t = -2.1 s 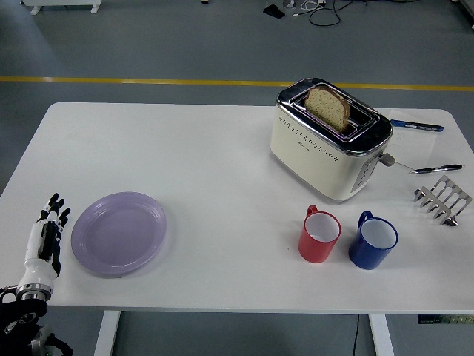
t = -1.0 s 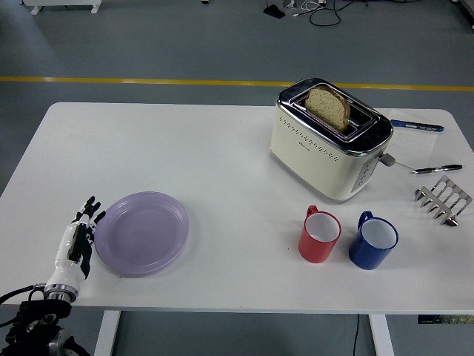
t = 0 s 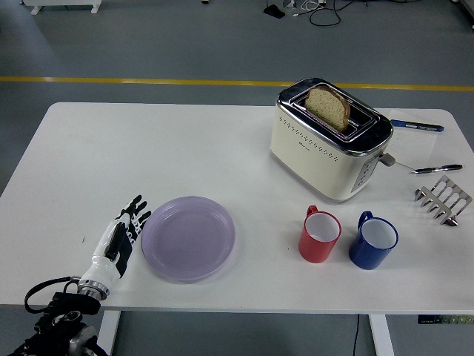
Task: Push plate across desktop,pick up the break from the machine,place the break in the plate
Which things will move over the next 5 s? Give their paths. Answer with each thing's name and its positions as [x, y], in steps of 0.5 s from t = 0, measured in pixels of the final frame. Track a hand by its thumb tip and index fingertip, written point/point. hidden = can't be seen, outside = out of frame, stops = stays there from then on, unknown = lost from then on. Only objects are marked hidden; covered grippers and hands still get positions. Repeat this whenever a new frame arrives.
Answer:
purple plate: [188, 238] [209, 244] [227, 250] [241, 256] [245, 257] stops
left robot hand: [126, 214]/[141, 196] [144, 215]/[161, 197] [162, 214]/[182, 197] [178, 212]/[199, 197] [172, 207]/[190, 191] [91, 194]/[115, 177] [21, 180]/[50, 161] [9, 175]/[39, 155] [19, 173]/[50, 154] [24, 173]/[55, 154] [26, 173]/[57, 155]
right robot hand: outside outside outside outside outside [456, 76]/[450, 42] [400, 81]/[402, 48] [337, 91]/[348, 61] [313, 103]/[325, 76] [316, 110]/[327, 86] [327, 106]/[335, 89]

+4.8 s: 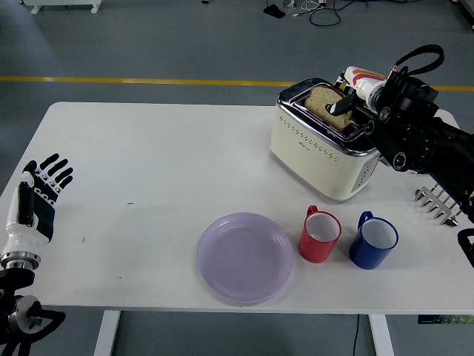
slice of bread: [326, 119] [324, 116] [330, 80] [325, 53] [265, 171] [247, 229] [242, 240] [244, 245] [243, 251] stops
left robot hand: [27, 173]/[58, 154] [24, 174]/[55, 155] [24, 177]/[55, 159] [19, 178]/[51, 160] [16, 179]/[48, 161] [16, 180]/[48, 162] [17, 180]/[49, 162] [13, 180]/[44, 161] [10, 179]/[41, 160] [0, 175]/[22, 152] [0, 163]/[7, 139]
right robot hand: [327, 108]/[335, 90] [327, 102]/[333, 86] [334, 62]/[340, 47] [332, 33]/[339, 22] [268, 152]/[271, 133] [249, 210]/[251, 192] [244, 221]/[245, 202] [244, 225]/[240, 205] [234, 177]/[227, 139] [331, 51]/[321, 24] outside

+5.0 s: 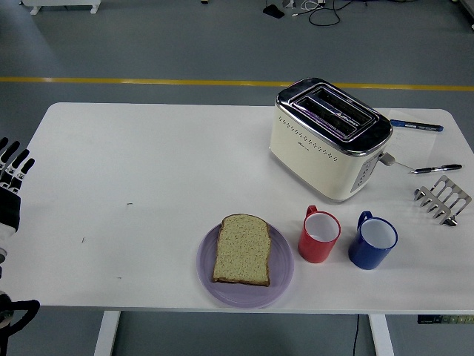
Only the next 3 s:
left robot hand: [0, 163]/[7, 139] [0, 154]/[12, 130] [0, 153]/[13, 128] [0, 156]/[13, 133] stops

